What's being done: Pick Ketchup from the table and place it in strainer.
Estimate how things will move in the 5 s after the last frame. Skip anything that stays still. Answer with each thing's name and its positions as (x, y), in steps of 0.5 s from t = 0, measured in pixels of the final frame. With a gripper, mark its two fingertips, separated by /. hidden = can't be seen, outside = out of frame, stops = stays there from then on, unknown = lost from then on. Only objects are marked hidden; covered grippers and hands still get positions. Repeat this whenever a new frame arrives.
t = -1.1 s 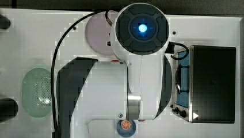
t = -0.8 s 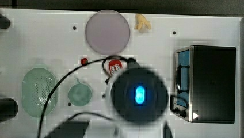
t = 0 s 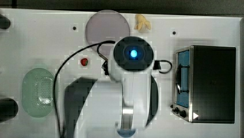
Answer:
red ketchup bottle: hidden (117, 72) (117, 72) (116, 72) hidden hidden (119, 66) (96, 70) (73, 74) (53, 79) (39, 83)
gripper: (131, 86)/(112, 72) (133, 78)/(114, 76) (129, 70)/(111, 72) (127, 76)/(111, 78) (124, 79)/(112, 81) (125, 80)/(115, 82) (129, 73)/(115, 74) (111, 73)/(94, 73) (70, 88)/(54, 89) (40, 94)/(25, 94) (42, 91)/(27, 90)

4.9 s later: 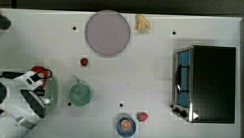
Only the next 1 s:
red ketchup bottle: (38, 83) (40, 84) (42, 87)
gripper: (41, 92)/(26, 91) (49, 94)/(30, 91) (51, 88)/(31, 85)

